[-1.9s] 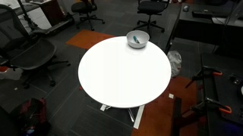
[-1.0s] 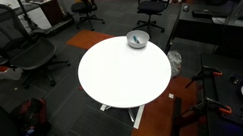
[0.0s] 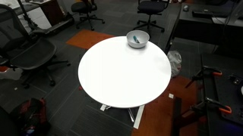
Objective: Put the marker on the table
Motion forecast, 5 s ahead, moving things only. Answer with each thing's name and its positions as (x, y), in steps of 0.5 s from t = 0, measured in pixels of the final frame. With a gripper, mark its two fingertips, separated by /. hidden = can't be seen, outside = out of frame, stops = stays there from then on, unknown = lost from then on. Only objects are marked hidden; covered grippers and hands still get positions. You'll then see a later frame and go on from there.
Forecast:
gripper: outside outside/(151, 1) (150, 5)/(140, 8) (145, 15)/(135, 18) (144, 21)/(134, 24) (142, 27)/(132, 30) (142, 30)/(133, 33) (143, 32)/(133, 36) (142, 35)/(133, 39) (142, 37)/(133, 41) (139, 41)/(134, 42)

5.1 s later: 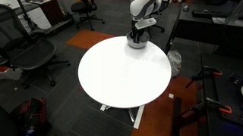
teal and black marker: (137, 41) (136, 40) (136, 34) (138, 32) (142, 35) (145, 38) (146, 43) (148, 48) (147, 51) (144, 53) (140, 60)
gripper: (138, 41)/(135, 42) (137, 41)/(135, 42) (135, 32)/(133, 33) (135, 21)/(133, 21) (135, 23)/(133, 24) (143, 36)/(142, 37) (146, 43)/(145, 45) (147, 47)/(146, 49) (146, 50)/(145, 52) (143, 52)/(142, 53) (144, 50)/(140, 55)

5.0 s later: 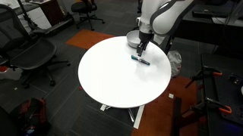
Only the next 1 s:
gripper: (144, 50)/(140, 55) (144, 32)/(138, 40) (148, 12)/(141, 19)

